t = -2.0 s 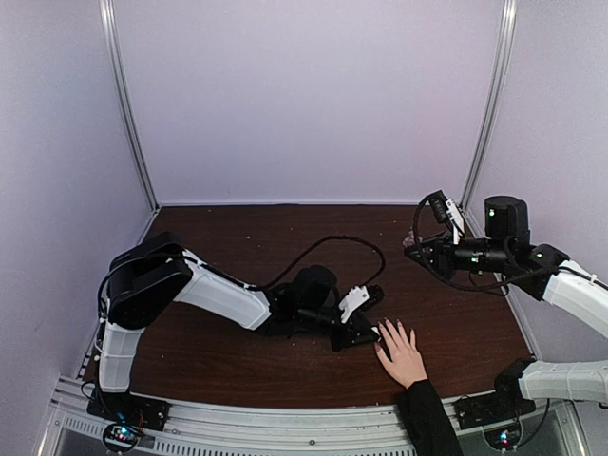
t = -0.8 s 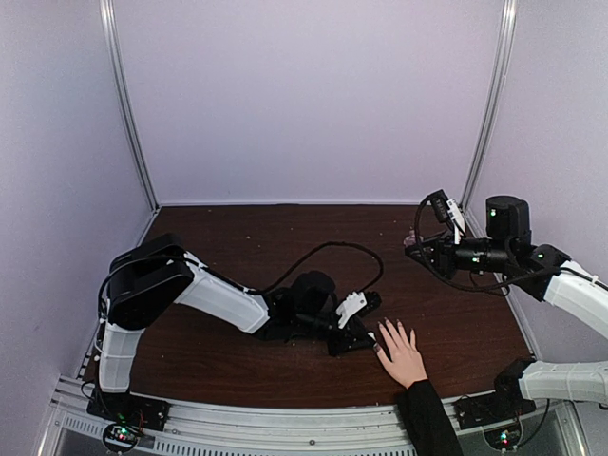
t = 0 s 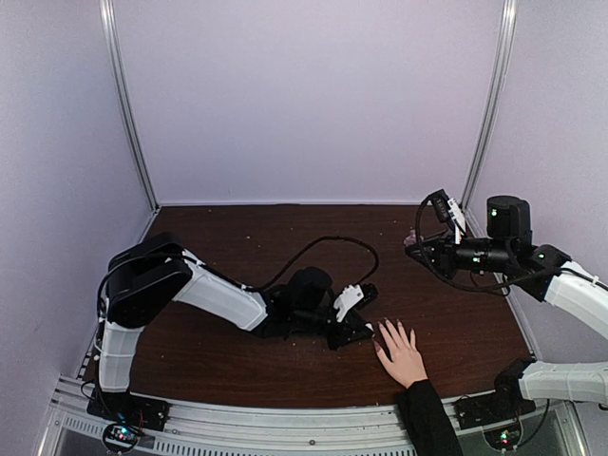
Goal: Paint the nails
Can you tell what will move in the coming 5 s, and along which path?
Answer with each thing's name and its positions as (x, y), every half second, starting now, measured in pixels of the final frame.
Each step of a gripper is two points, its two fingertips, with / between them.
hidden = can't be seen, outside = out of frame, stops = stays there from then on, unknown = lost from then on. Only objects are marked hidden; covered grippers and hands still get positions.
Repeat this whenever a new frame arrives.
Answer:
white nail polish brush cap: (370, 329) (359, 308) (367, 329) (371, 332) (372, 331) (372, 329) (370, 326) (367, 326) (368, 330) stops
robot's left gripper: (369, 329)/(371, 333) (359, 309)/(361, 313) (367, 330)/(368, 334) (371, 333)/(372, 337) (372, 335)/(373, 339) (372, 331)/(374, 335) (370, 327)/(372, 331) (364, 326)/(366, 330) (368, 330)/(369, 335) (373, 333)/(375, 337) (373, 334)/(375, 338)

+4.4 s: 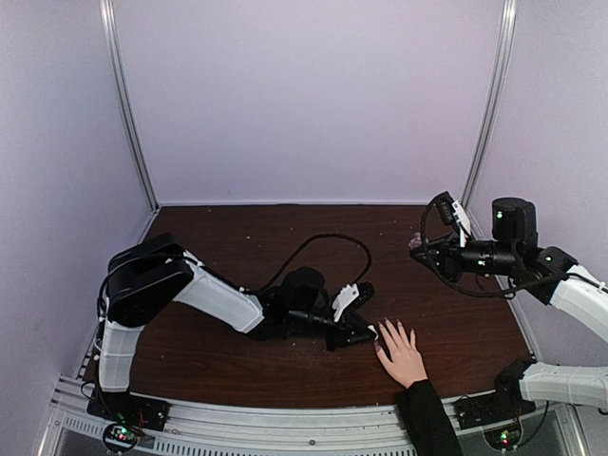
white nail polish brush cap: (372, 332) (372, 332) (372, 332) (371, 331) (371, 330) (371, 329) (369, 324) (355, 296) (324, 273) (317, 271) (321, 275)
pink nail polish bottle: (416, 243) (416, 243) (416, 243) (416, 243) (416, 243) (416, 243) (416, 243) (419, 241) (417, 236) (403, 254) (386, 281)
robot's left gripper: (373, 332)/(374, 336) (373, 334)/(375, 338) (372, 333)/(374, 337) (372, 332)/(373, 336) (371, 334)/(372, 338) (371, 330)/(373, 334) (368, 325)/(370, 329) (359, 298)/(361, 303) (325, 271)/(327, 275) (301, 254)/(303, 259) (315, 265)/(316, 272)
robot's right gripper: (411, 253)/(415, 250) (411, 253)/(415, 250) (411, 253)/(415, 250) (411, 253)/(415, 250) (411, 253)/(415, 250) (411, 253)/(415, 250) (411, 253)/(415, 250) (412, 252)/(416, 249) (411, 247)/(414, 243) (390, 263)/(390, 257) (377, 295)/(376, 285)

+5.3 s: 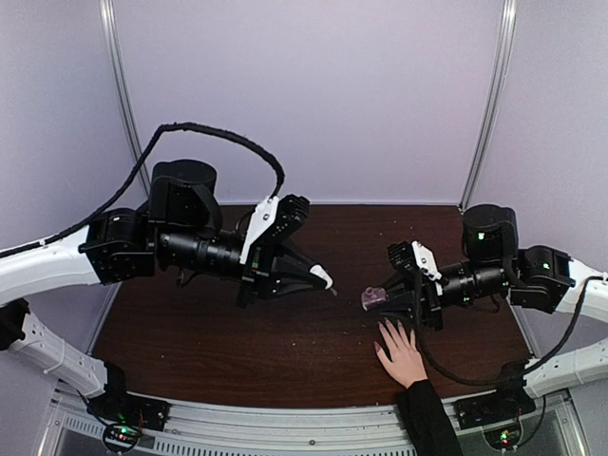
white nail polish brush cap: (323, 277) (335, 286) (348, 295) (348, 297) (348, 300) (347, 298) (344, 293) (345, 295) (345, 297) stops
pink nail polish bottle: (374, 298) (366, 315) stops
robot's left gripper: (325, 273)/(324, 282) (337, 280)/(336, 291) (352, 290)/(350, 301) (351, 294)/(349, 304) (351, 295)/(349, 305) (350, 293)/(348, 303) (346, 287)/(345, 298) (349, 291)/(347, 302) stops
robot's right gripper: (368, 312)/(367, 301) (361, 329)/(359, 317) stops

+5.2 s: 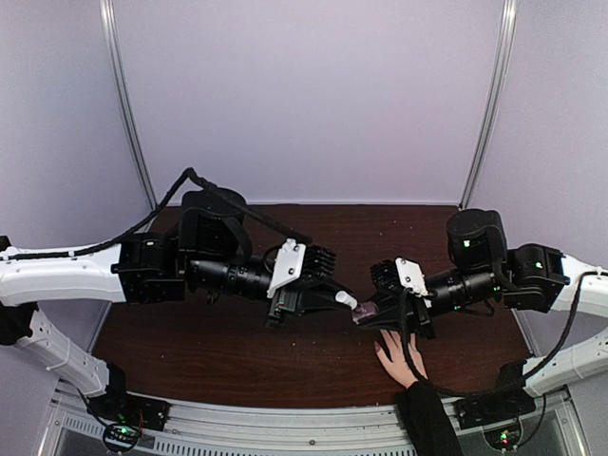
white nail polish brush cap: (348, 301) (351, 301) (353, 306) (355, 310) (356, 314) (349, 321) (350, 295) (353, 252) (356, 238) (357, 237) (360, 244)
pink nail polish bottle: (365, 312) (365, 313) (365, 316) (365, 319) (365, 323) (357, 329) (357, 306) (360, 265) (362, 253) (362, 253) (364, 261)
robot's left gripper: (350, 296)/(349, 306) (354, 296)/(353, 306) (358, 299)/(356, 309) (359, 301)/(358, 310) (360, 312)/(357, 322) (355, 323)/(348, 340) (338, 289)/(331, 325) (331, 236)/(344, 264) (343, 226)/(358, 244) (356, 229)/(363, 237) (361, 235)/(364, 240)
robot's right gripper: (360, 326)/(358, 314) (359, 326)/(358, 314) (359, 326)/(357, 313) (359, 326)/(357, 314) (359, 337)/(356, 325) (353, 347)/(349, 335) (350, 325)/(347, 312) (352, 267)/(357, 258) (353, 260)/(359, 251) (353, 260)/(359, 251) (353, 267)/(358, 257)

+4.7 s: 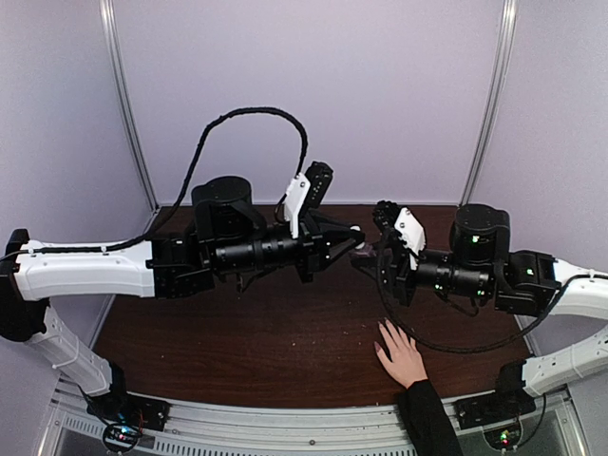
white nail polish brush cap: (358, 237) (362, 251) (365, 264) (364, 257) (366, 235) (365, 223) (362, 222) (362, 224) (365, 232) (367, 242) (365, 238)
pink nail polish bottle: (362, 253) (365, 267) (367, 280) (367, 273) (368, 251) (368, 238) (366, 237) (365, 240) (367, 249) stops
robot's left gripper: (358, 231)/(362, 235) (363, 239)/(365, 244) (374, 259)/(371, 268) (370, 252)/(358, 276) (325, 205)/(334, 227) (328, 211)/(341, 229) (353, 214)/(364, 226) (361, 216)/(364, 220) (367, 223)/(369, 228) (373, 240)/(370, 246) (365, 242)/(358, 261)
robot's right gripper: (353, 262)/(358, 253) (354, 272)/(357, 261) (359, 296)/(356, 284) (358, 292)/(355, 279) (360, 258)/(362, 248) (361, 247)/(366, 240) (356, 247)/(362, 240) (356, 249)/(362, 241) (360, 258)/(364, 249) (358, 280)/(357, 269) (358, 277)/(357, 265)

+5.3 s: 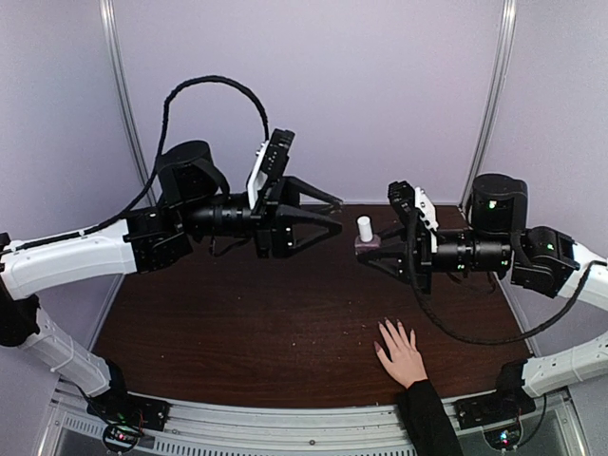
white nail polish brush cap: (365, 229) (362, 218) (360, 219) (361, 218) (366, 239) (369, 234) (371, 221) (374, 208) (375, 209) stops
pink nail polish bottle: (368, 245) (366, 233) (363, 234) (364, 233) (367, 255) (370, 250) (373, 236) (376, 223) (378, 224) (380, 225) (383, 223)
robot's left gripper: (341, 205)/(340, 226) (344, 207)/(356, 222) (355, 207)/(363, 216) (360, 213)/(363, 217) (368, 231)/(368, 237) (369, 242)/(363, 255) (336, 203)/(339, 225) (312, 204)/(332, 223) (342, 206)/(357, 217) (353, 200)/(366, 209) (357, 196)/(370, 203)
robot's right gripper: (359, 256)/(361, 246) (359, 241)/(364, 233) (356, 242)/(362, 235) (356, 243)/(361, 235) (357, 266)/(359, 255) (358, 282)/(355, 271) (358, 253)/(359, 243) (366, 231)/(370, 224) (371, 233)/(376, 227) (372, 234)/(379, 228) (375, 232)/(381, 226)

